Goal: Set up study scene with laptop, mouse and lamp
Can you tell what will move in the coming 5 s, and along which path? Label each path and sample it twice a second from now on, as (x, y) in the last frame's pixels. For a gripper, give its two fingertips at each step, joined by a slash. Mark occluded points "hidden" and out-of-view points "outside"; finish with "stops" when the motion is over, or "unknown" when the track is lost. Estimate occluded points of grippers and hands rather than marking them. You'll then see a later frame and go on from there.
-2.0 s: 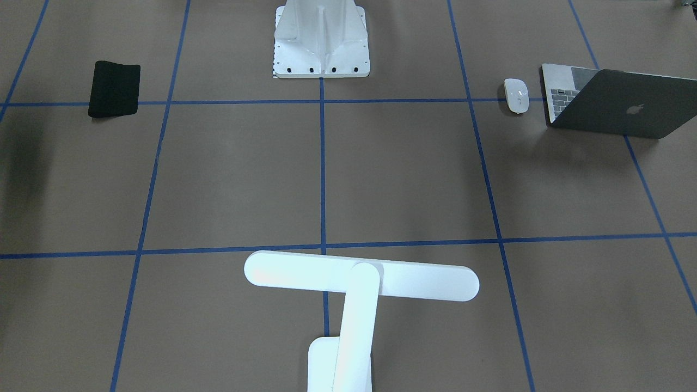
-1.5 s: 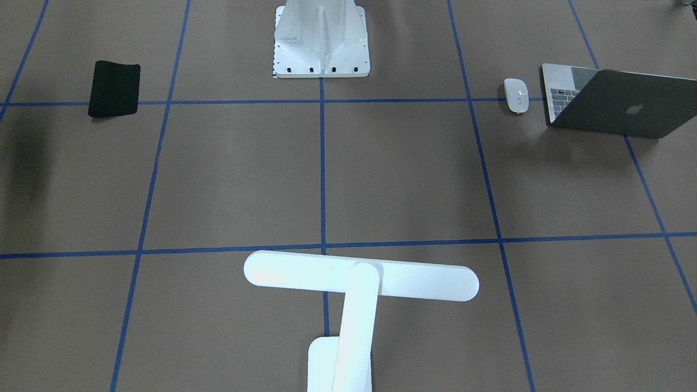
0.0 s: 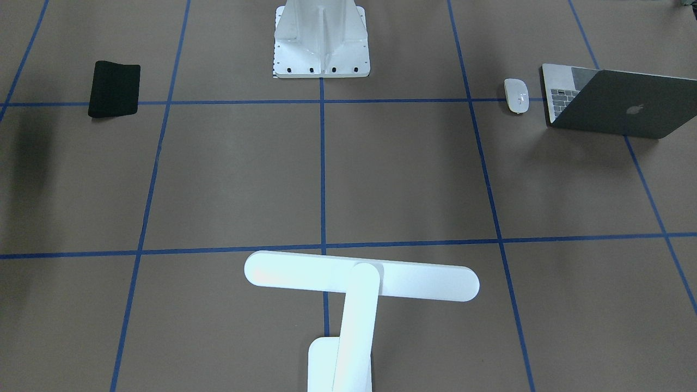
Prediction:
grey laptop: (617, 101) (617, 101) (617, 101) (617, 101) (617, 101) (617, 101) (624, 106) (623, 112) (618, 138) (602, 163) (560, 176)
robot's left gripper: outside (694, 68)/(695, 97) (678, 65)/(678, 95) (671, 68)/(670, 97) (666, 73)/(666, 102) (656, 81)/(656, 101) (652, 91)/(652, 93) (649, 97)/(649, 99) (653, 120)/(653, 122) (653, 149)/(654, 151) (585, 157)/(585, 159)

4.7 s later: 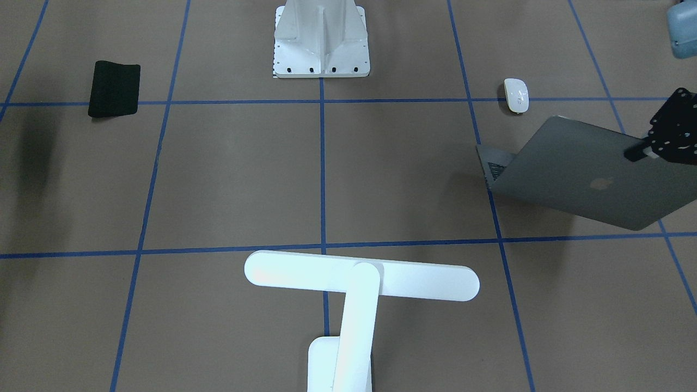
grey laptop: (591, 172) (534, 179) (479, 193) (429, 216) (385, 236) (362, 244) (350, 253) (347, 262) stops
robot's left gripper: (629, 154)/(630, 157) (554, 159)/(554, 161) (480, 181)/(480, 184) (410, 206)/(410, 208) (383, 224)/(383, 227) (353, 238)/(354, 240) (344, 255)/(345, 257) (343, 263)/(343, 265) (344, 261)/(344, 267) (368, 234)/(366, 251) (402, 185)/(400, 210)

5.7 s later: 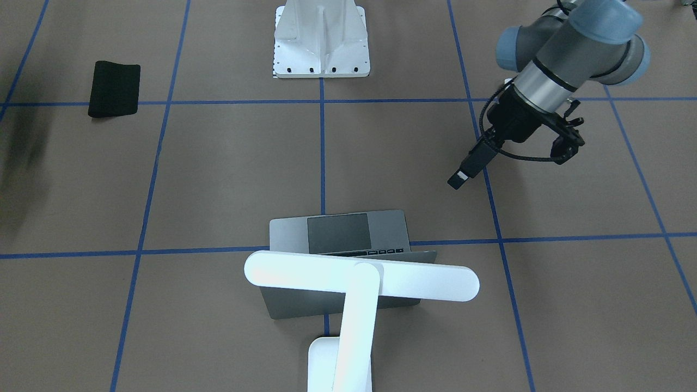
robot's left gripper: (462, 169)/(449, 186) (501, 171)/(482, 182) (504, 168)/(484, 177) (504, 167)/(484, 176) (504, 167)/(483, 176) (503, 166)/(483, 174) (502, 164)/(482, 172) stops
robot's right gripper: outside (3, 141)/outside (32, 128)/(5, 131) (60, 115)/(37, 124) (83, 107)/(60, 118) (102, 103)/(77, 113) (105, 95)/(80, 105) (114, 92)/(88, 102) (115, 92)/(89, 102) (118, 91)/(92, 101) (117, 93)/(99, 100)

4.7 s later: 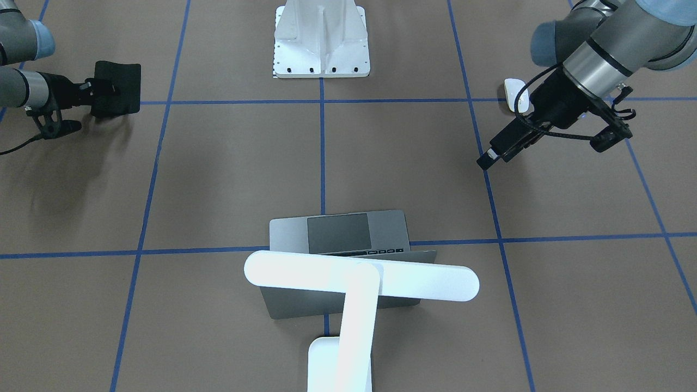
black mouse pad: (117, 88) (119, 87) (120, 88) (107, 105) (131, 135) (155, 165) (176, 193) (192, 219) (195, 225) (191, 223) (209, 243)
robot's left gripper: (501, 160)/(481, 167) (501, 160)/(481, 167) (501, 158)/(480, 164) (510, 160)/(490, 168) (530, 166)/(509, 174) (554, 180)/(529, 186) (570, 184)/(543, 189) stops
robot's right gripper: (118, 91)/(93, 101) (113, 95)/(105, 98) (105, 96)/(105, 96) (89, 107)/(89, 107) (87, 138)/(87, 138) (125, 177)/(124, 177) (169, 186)/(168, 186) (183, 217)/(182, 217) (174, 217)/(173, 217) (166, 207)/(165, 207) (175, 208)/(136, 208)

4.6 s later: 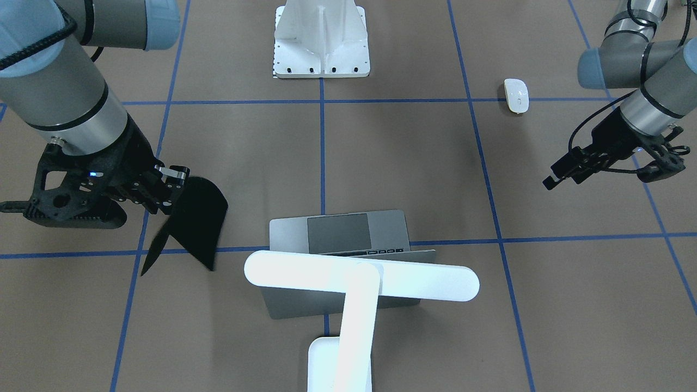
black mouse pad: (191, 222) (214, 248) stops
robot's left gripper: (573, 181)/(546, 186) (573, 182)/(546, 187) (574, 182)/(547, 187) (591, 166)/(563, 171) (577, 146)/(549, 152) (555, 130)/(525, 135) (535, 112)/(505, 114) (538, 104)/(507, 105) (531, 100)/(500, 101) (527, 96)/(497, 96) (525, 94)/(503, 94)
robot's right gripper: (164, 207)/(161, 207) (177, 208)/(132, 207) (163, 204)/(105, 205) (125, 193)/(69, 196) (110, 183)/(54, 188) (115, 179)/(62, 184) stops

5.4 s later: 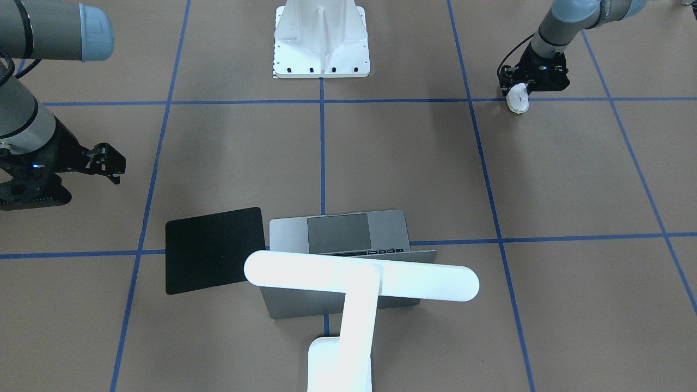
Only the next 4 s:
white mouse: (517, 98) (494, 104) (468, 111) (420, 129) (373, 146) (321, 167) (265, 190) (257, 199) (249, 209)
robot's left gripper: (524, 94)/(504, 94) (512, 92)/(492, 91) (476, 110)/(456, 107) (426, 128)/(404, 125) (380, 142)/(357, 140) (331, 164)/(306, 164) (276, 187)/(248, 188) (257, 210)/(229, 213) (258, 212)/(232, 214)
robot's right gripper: (115, 179)/(61, 183) (115, 179)/(62, 184) (116, 178)/(62, 182) (102, 173)/(48, 176) (99, 173)/(45, 175) (96, 171)/(42, 173) (97, 170)/(43, 172) (98, 169)/(44, 171) (102, 162)/(48, 164)

